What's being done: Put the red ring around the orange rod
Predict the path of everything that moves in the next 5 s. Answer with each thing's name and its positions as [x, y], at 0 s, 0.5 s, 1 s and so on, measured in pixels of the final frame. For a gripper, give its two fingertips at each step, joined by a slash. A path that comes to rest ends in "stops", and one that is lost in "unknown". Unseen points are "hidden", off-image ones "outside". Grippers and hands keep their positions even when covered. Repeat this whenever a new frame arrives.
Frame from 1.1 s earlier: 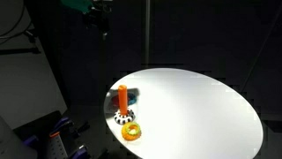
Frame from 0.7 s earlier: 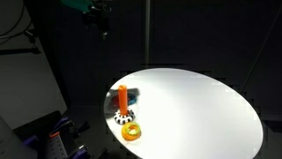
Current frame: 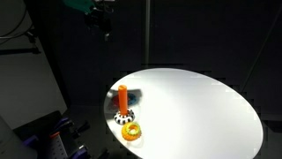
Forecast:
gripper: [105, 41]/[93, 35] [119, 47]/[108, 42] [126, 59]/[115, 53] [125, 66]/[114, 61] [125, 67]/[114, 62] [121, 72]/[111, 68] [115, 78]/[107, 74] [113, 83]/[107, 79] [116, 88]/[109, 84] [119, 94]/[112, 89] [121, 96]/[114, 91]

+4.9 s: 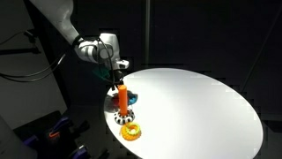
red ring: [119, 100] [119, 100] [119, 100] [122, 91] [125, 83] [127, 74] [125, 75] [123, 76] [119, 83] [120, 84] [122, 85]
gripper: [121, 96]/[114, 91] [121, 98]/[114, 93] [119, 99]/[115, 95] [120, 96]/[118, 94] [123, 86]/[120, 84] [126, 74]/[124, 73] [125, 70]/[123, 69] [122, 76]/[119, 75] [117, 84]/[114, 82] [119, 84]/[116, 82] [121, 85]/[118, 83]

